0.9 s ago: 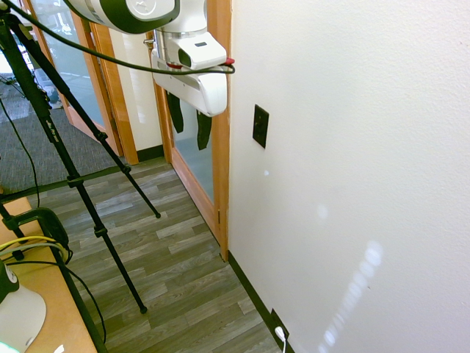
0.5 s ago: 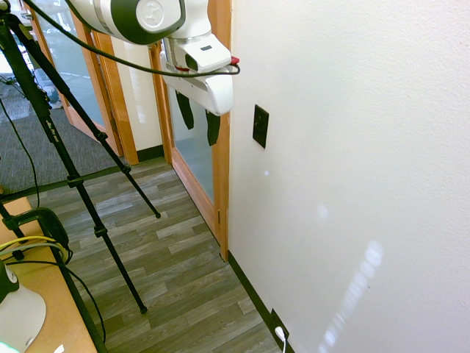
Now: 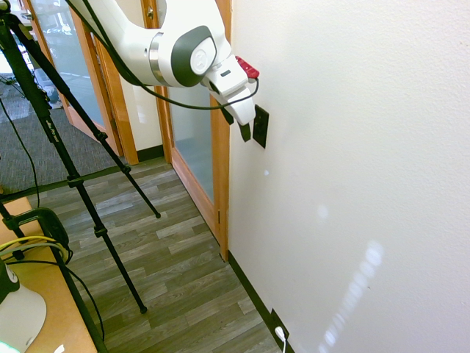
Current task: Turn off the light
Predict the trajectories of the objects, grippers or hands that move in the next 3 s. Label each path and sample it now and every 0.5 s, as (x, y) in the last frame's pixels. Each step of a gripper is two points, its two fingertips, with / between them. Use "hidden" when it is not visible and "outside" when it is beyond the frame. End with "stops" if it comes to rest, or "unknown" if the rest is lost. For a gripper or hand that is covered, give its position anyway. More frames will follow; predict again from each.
gripper: (249, 136)/(235, 122) (260, 128)/(246, 116) (263, 126)/(251, 116) (260, 124)/(256, 121) (258, 124)/(258, 124) (258, 130)/(258, 130) unknown

